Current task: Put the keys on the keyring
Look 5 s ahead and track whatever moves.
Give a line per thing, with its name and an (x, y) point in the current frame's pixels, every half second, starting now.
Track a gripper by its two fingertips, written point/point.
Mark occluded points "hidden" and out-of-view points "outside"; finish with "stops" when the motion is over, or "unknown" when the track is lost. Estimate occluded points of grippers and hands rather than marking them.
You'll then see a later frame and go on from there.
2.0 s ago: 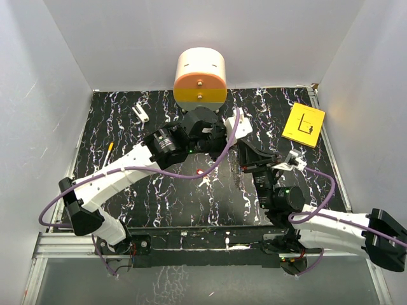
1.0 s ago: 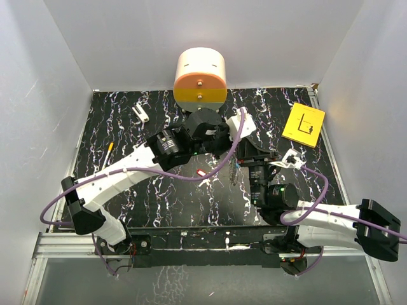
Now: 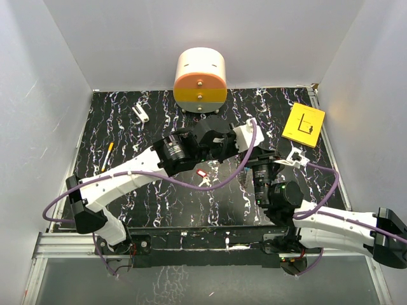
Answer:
large metal keyring with blue grip: (244, 169) (241, 168) (238, 168) (235, 179) (234, 185) (235, 186) (235, 187) (234, 187) (232, 185) (233, 191) (236, 196)
key with yellow tag: hidden hidden (233, 157) (229, 169) (226, 176) (226, 177) (228, 179) (224, 182) (227, 179) (227, 185) (227, 186)
key with green tag: hidden hidden hidden (231, 190) (230, 190) (231, 192) (232, 193) (229, 194) (230, 194) (232, 200) (232, 203)
robot's left gripper: (239, 145)/(239, 146) (242, 160)/(243, 169) (223, 139)/(226, 145) (228, 163)/(228, 165) (230, 170)/(230, 173) (226, 163)/(227, 165) (230, 174)/(230, 176) (229, 177)/(229, 180) (228, 174)/(228, 183) (223, 173)/(223, 184) (227, 177)/(227, 185)
robot's right gripper: (245, 133)/(245, 133) (243, 136)/(243, 136) (240, 145)/(240, 145) (236, 159)/(236, 158) (227, 165)/(227, 165) (235, 167)/(235, 167) (231, 168)/(231, 168) (227, 168)/(228, 168) (229, 167)/(229, 167) (233, 177)/(233, 176) (227, 177)/(227, 176)

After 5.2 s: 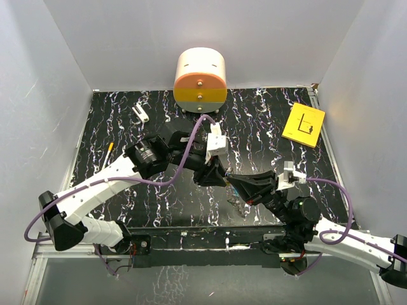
large metal keyring with blue grip: (237, 198) (233, 202) (234, 201) (237, 200) (237, 200) (237, 201) (232, 198) (227, 199) (224, 203) (223, 204) (220, 203)
key with yellow tag: (228, 184) hidden (225, 187) (227, 187) (228, 190) (229, 193) (227, 194) (221, 195) (218, 194) (215, 195) (214, 194)
key with green tag: (231, 203) (227, 203) (228, 203) (229, 202) (230, 204) (231, 205) (228, 206) (223, 209) (221, 209) hidden hidden
robot's left gripper: (228, 177)/(228, 185) (228, 179)/(228, 184) (228, 181)/(228, 183) (229, 182)/(229, 186) (230, 185)/(230, 186) (230, 185)/(230, 186) (228, 190)/(227, 191) (225, 190)/(225, 191) (223, 190)/(223, 191) stops
robot's right gripper: (228, 176)/(228, 176) (226, 176)/(226, 176) (225, 175)/(226, 175) (225, 174)/(225, 174) (227, 176)/(227, 176) (228, 177)/(228, 176) (227, 182)/(228, 177) (233, 181)/(235, 177) (230, 187)/(232, 183) (223, 193)/(226, 189) (222, 191)/(223, 191)

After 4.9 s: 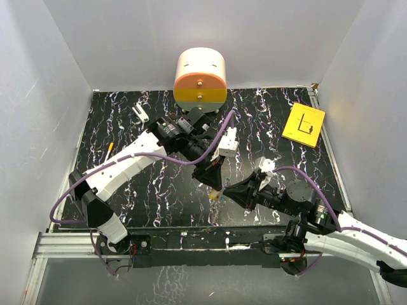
large metal keyring with blue grip: (219, 203) (221, 203) (222, 204) (223, 204) (222, 204) (219, 204) (218, 203) (218, 203) (218, 203) (220, 198) (222, 190)
key with yellow tag: (214, 194) (216, 193) (215, 195) (215, 196) (214, 196) (213, 194) (211, 192) (211, 191) (210, 190) (213, 186) (217, 180)
robot's left gripper: (222, 190)/(221, 190) (223, 187)/(223, 188) (222, 187)/(222, 188) (220, 191)/(220, 192) (220, 192)/(219, 192) (218, 187)/(218, 188) (218, 189)/(217, 189) (219, 187)/(218, 188) (219, 186)/(219, 187) (221, 182)/(221, 183) (222, 170)/(222, 171)
robot's right gripper: (222, 191)/(223, 190) (225, 191)/(225, 190) (225, 188)/(225, 188) (224, 187)/(225, 187) (223, 187)/(223, 187) (222, 187)/(222, 186) (221, 188)/(221, 187) (220, 189)/(221, 186) (218, 188)/(219, 187) (222, 184)/(223, 183) (225, 173)/(225, 173)

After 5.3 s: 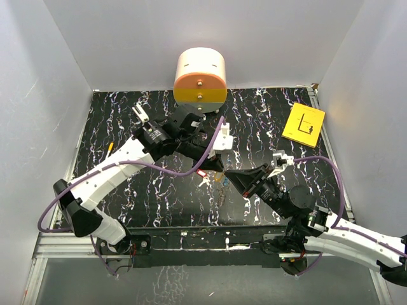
large metal keyring with blue grip: (223, 186) (224, 185) (221, 182) (223, 179) (228, 178) (225, 177) (222, 179) (221, 180) (222, 180) (230, 179) (233, 179)
key with yellow tag: (219, 177) (214, 168) (213, 163) (218, 161) (220, 162) (220, 163) (219, 164) (218, 164) (218, 163) (224, 164) (229, 164)
key with green tag: hidden hidden (216, 190) (219, 186) (222, 184) (220, 181) (218, 184) (218, 187) (219, 186) (226, 186) (229, 186)
robot's left gripper: (222, 168)/(222, 169) (215, 163)/(215, 164) (218, 157)/(218, 158) (228, 154)/(228, 155) (229, 155)/(230, 156) (230, 157)/(230, 158) (229, 157)/(230, 158) (229, 157)/(229, 158) (229, 156)/(229, 157) (228, 157)/(228, 158) (230, 154)/(230, 155)
robot's right gripper: (226, 171)/(227, 171) (235, 160)/(235, 160) (225, 168)/(231, 163) (228, 170)/(233, 163) (226, 169)/(232, 161) (224, 165)/(230, 158) (223, 162)/(228, 157) (223, 163)/(225, 160) (223, 162)/(224, 162) (232, 162)/(233, 162) (235, 156)/(235, 156)

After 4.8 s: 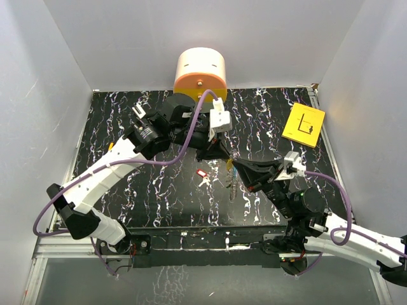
large metal keyring with blue grip: (233, 179) (233, 179) (227, 173) (229, 176) (232, 181) (236, 192) (235, 196) (221, 193) (216, 191) stops
key with yellow tag: (229, 165) (228, 164) (226, 164) (225, 167) (226, 173) (231, 186) (232, 187) (230, 179) hidden hidden hidden
key with green tag: (229, 186) (230, 186) (222, 181) (224, 183) (227, 189) (232, 201) (230, 203) (212, 200) (200, 201) stops
robot's left gripper: (229, 156)/(230, 157) (229, 155)/(229, 156) (229, 156)/(229, 157) (229, 156)/(229, 157) (229, 169)/(229, 170) (230, 181)/(229, 182) (230, 180)/(230, 181) (225, 161)/(225, 161) (212, 139)/(212, 139) (184, 132)/(187, 136) (179, 142)/(183, 147)
robot's right gripper: (234, 159)/(235, 159) (236, 155)/(236, 155) (235, 150)/(235, 150) (235, 149)/(235, 149) (233, 156)/(233, 156) (233, 170)/(233, 170) (232, 177)/(232, 177) (249, 171)/(258, 161) (233, 170)/(245, 163) (213, 189)/(227, 182) (221, 177)/(234, 173)

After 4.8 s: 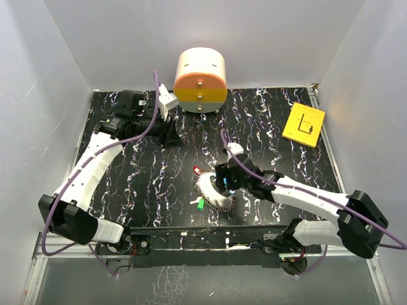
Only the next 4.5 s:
large metal keyring with blue grip: (216, 192) (217, 192) (217, 191) (222, 188) (222, 188) (223, 188) (223, 188) (223, 184) (235, 174) (247, 166)
key with green tag: (199, 203) (199, 203) (200, 203) (205, 197) (205, 197) (205, 197) (205, 197) (206, 192) hidden hidden
robot's left gripper: (180, 139)/(184, 143) (177, 143)/(182, 148) (176, 143)/(181, 148) (175, 142)/(180, 147) (175, 141)/(180, 146) (170, 141)/(175, 146) (169, 143)/(175, 148) stops
robot's right gripper: (216, 183)/(230, 178) (218, 182)/(229, 178) (223, 180)/(232, 176) (229, 175)/(232, 174) (224, 157)/(231, 155) (210, 184)/(215, 182) (208, 193)/(214, 192) (209, 188)/(210, 188) (227, 163)/(228, 163) (243, 165)/(244, 165)

